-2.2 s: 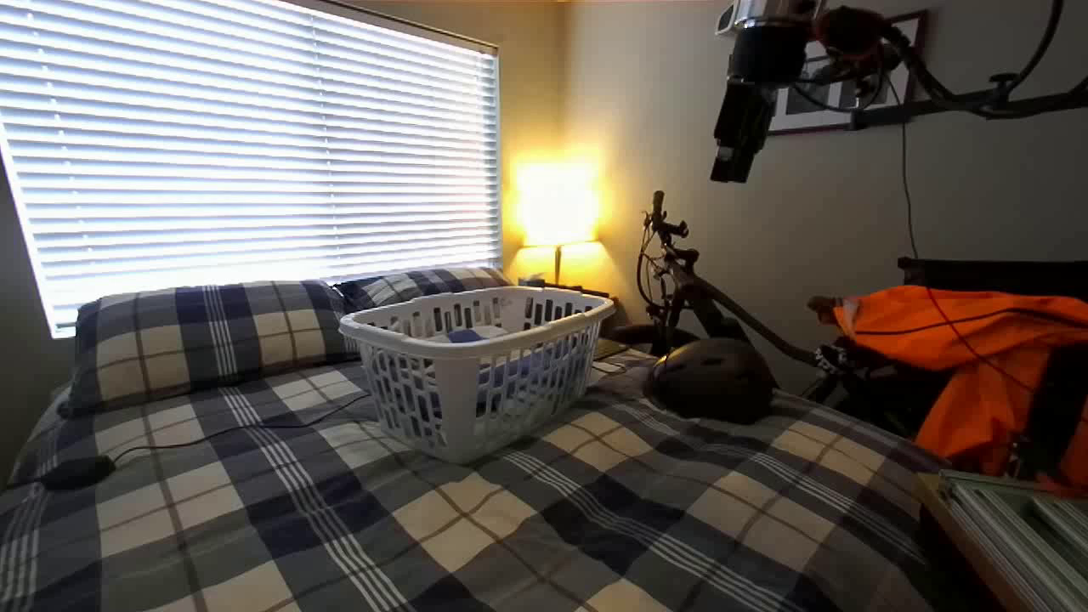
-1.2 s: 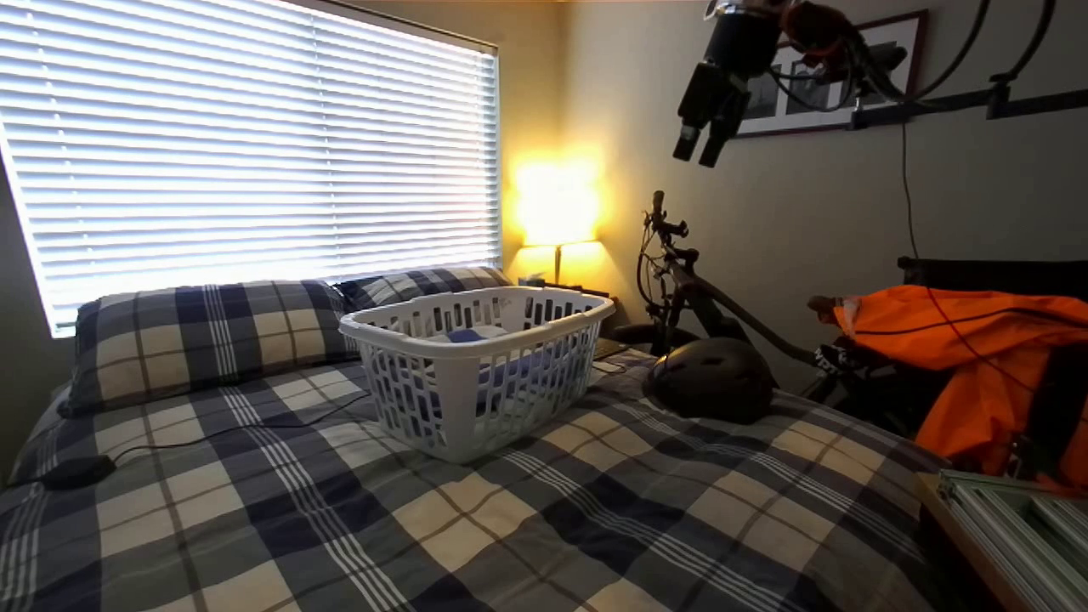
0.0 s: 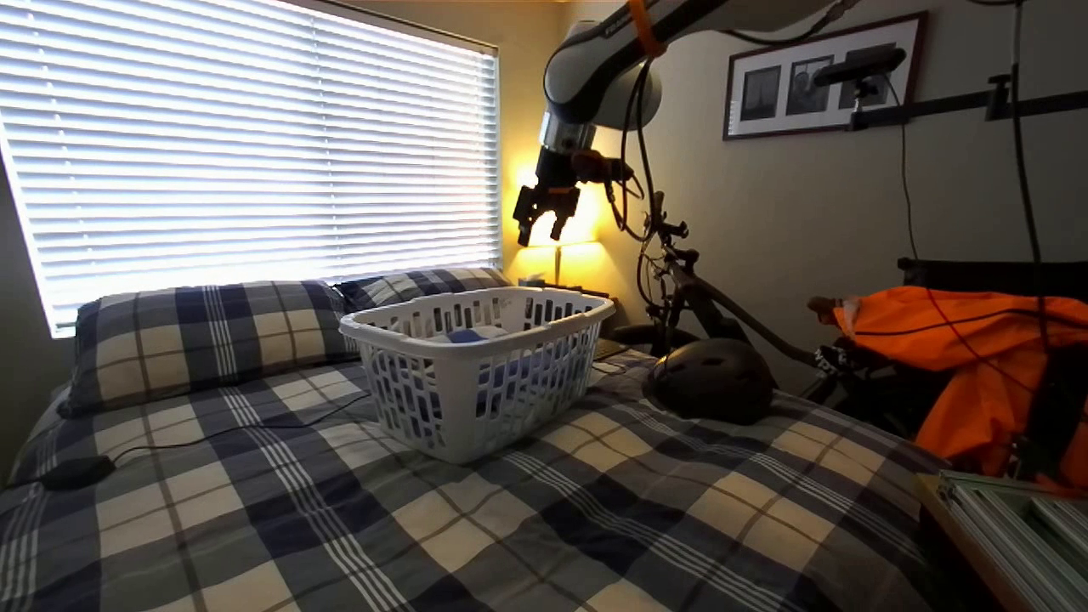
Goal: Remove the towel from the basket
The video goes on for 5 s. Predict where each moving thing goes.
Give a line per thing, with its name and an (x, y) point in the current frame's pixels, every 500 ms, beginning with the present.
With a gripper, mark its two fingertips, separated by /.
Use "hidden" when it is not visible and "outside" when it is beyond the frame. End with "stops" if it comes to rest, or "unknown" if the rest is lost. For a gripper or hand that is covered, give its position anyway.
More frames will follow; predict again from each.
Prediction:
gripper: (554, 240)/(525, 246) (541, 261)/(512, 267) (539, 264)/(511, 271) (526, 300)/(499, 310) (519, 319)/(496, 332) (520, 332)/(498, 345) (520, 339)/(502, 355) (528, 354)/(513, 371) (528, 352)/(516, 372) (522, 351)/(512, 372) (519, 359)/(515, 369)

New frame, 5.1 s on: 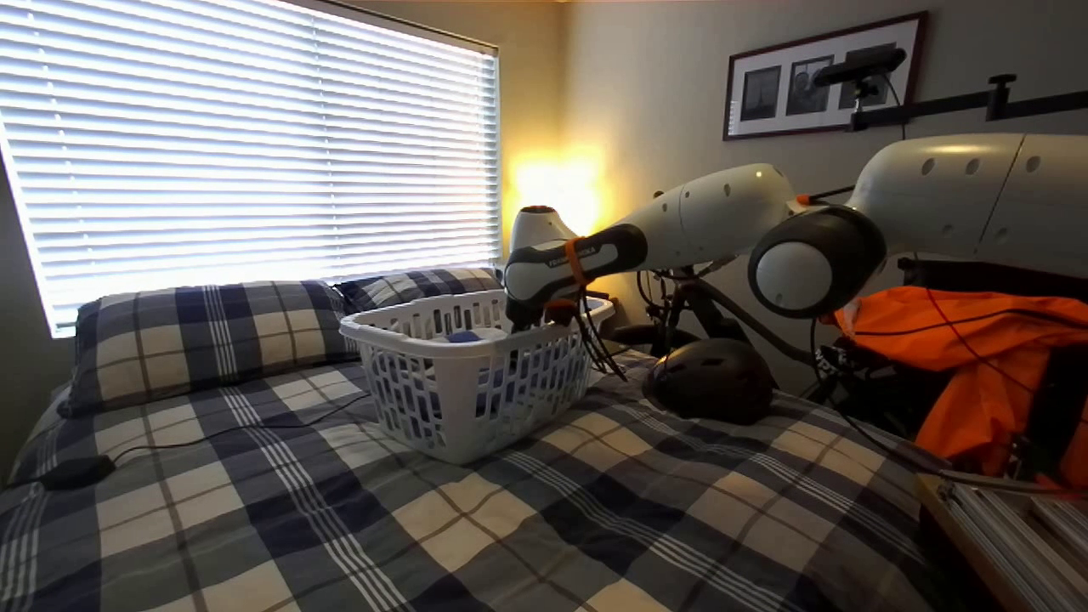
blue and white striped towel: (483, 374) (484, 368) (485, 362) (486, 356) (488, 347) (487, 344) (484, 339) (473, 325) (463, 307) (458, 293) (448, 285)
gripper: (519, 361)/(516, 368) (512, 359)/(511, 361) (505, 329)/(504, 330) (524, 289)/(523, 290) (538, 259)/(537, 260) (539, 253)/(538, 253) (517, 240)/(517, 240) (479, 204)/(480, 204) (459, 166)/(461, 167) (449, 136)/(452, 136) (426, 141)/(429, 141)

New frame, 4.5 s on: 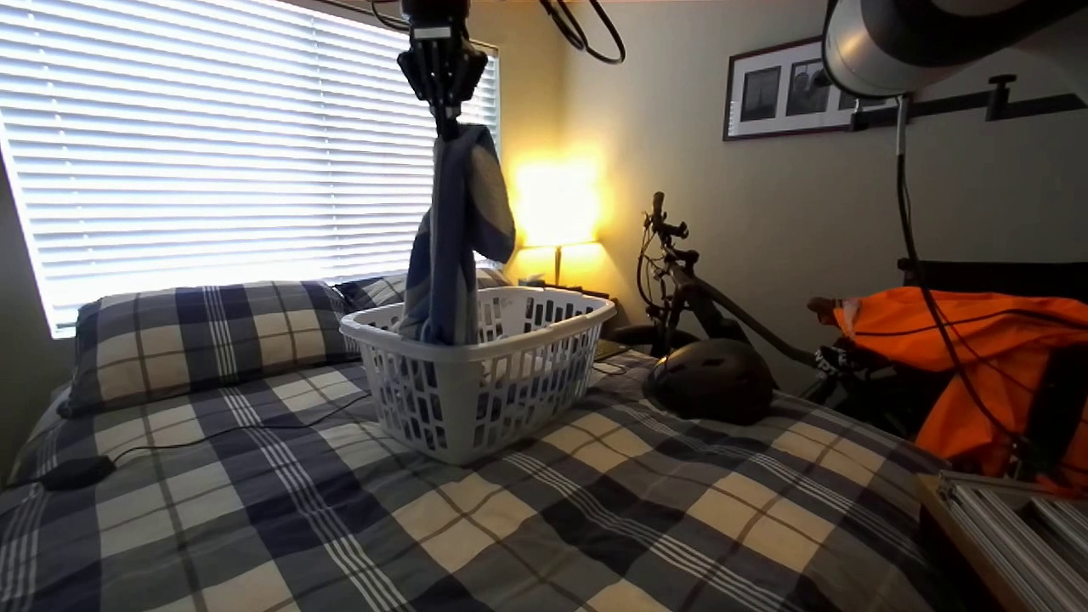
blue and white striped towel: (457, 292) (448, 284) (390, 250) (366, 270) (366, 335) (445, 486) stops
gripper: (449, 136)/(452, 137) (419, 140)/(422, 140) (285, 77)/(292, 78) outside outside (278, 26)/(363, 34) (411, 101)/(490, 96) (469, 173)/(528, 165) (464, 164)/(524, 157) (464, 203)/(516, 201) (469, 266)/(512, 270)

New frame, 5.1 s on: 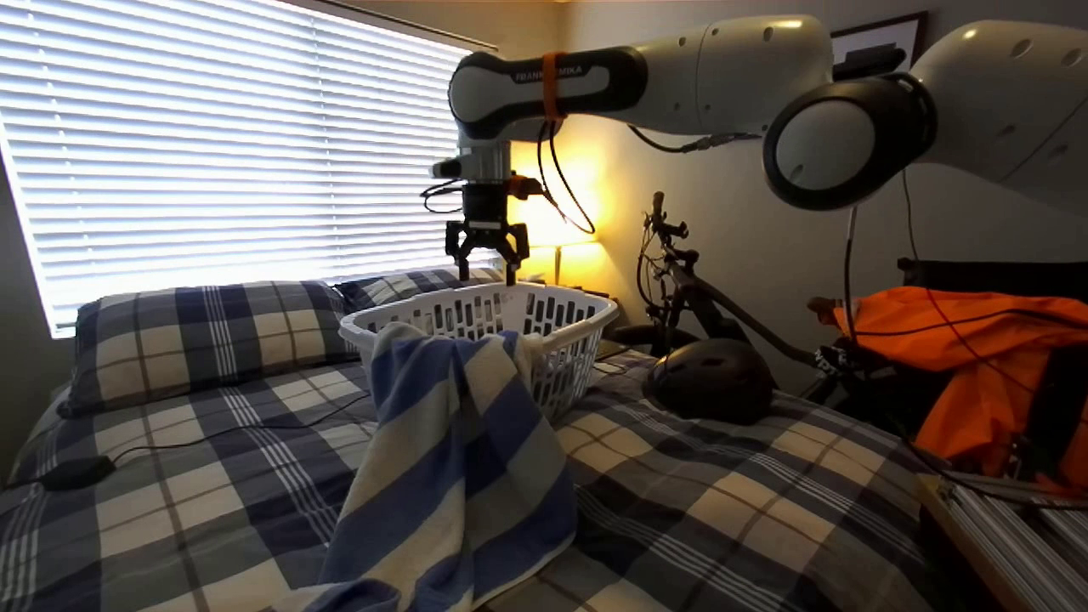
gripper: (468, 280)/(511, 285) (474, 320)/(517, 322) (480, 331)/(523, 332) (478, 343)/(520, 345) (493, 359)/(516, 358) (499, 292)/(499, 292) (480, 231)/(481, 231) (458, 261)/(484, 264) (467, 313)/(513, 313) (487, 337)/(516, 336) (507, 347)/(512, 347)

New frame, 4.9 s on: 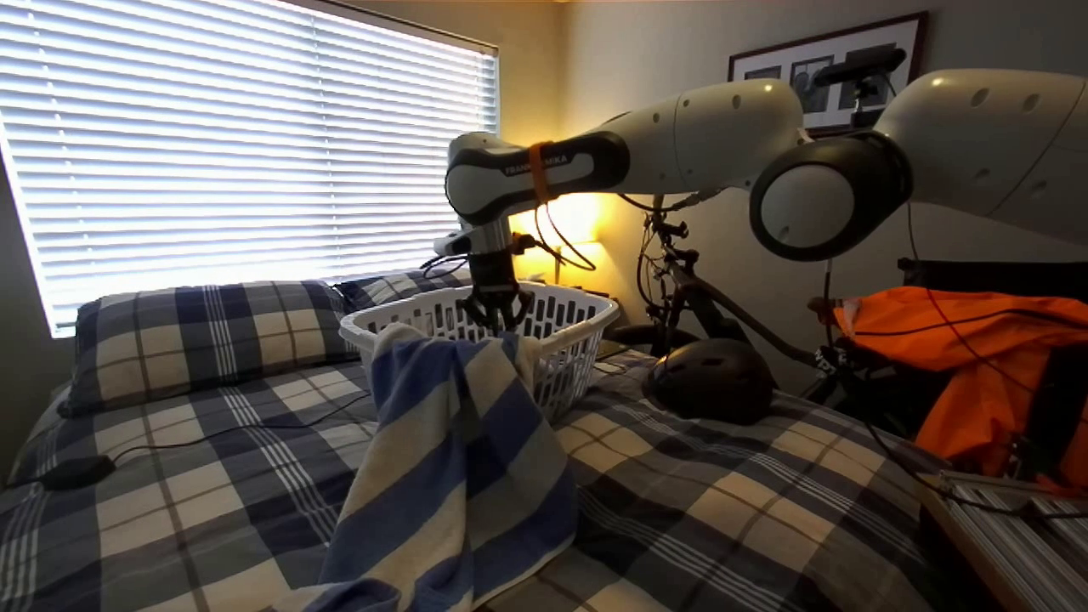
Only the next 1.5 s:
blue and white striped towel: (445, 486) (448, 480) (454, 456) (451, 428)
gripper: (502, 346)/(513, 346) (508, 331)/(510, 331) (489, 258)/(492, 257) (484, 188)/(489, 187)

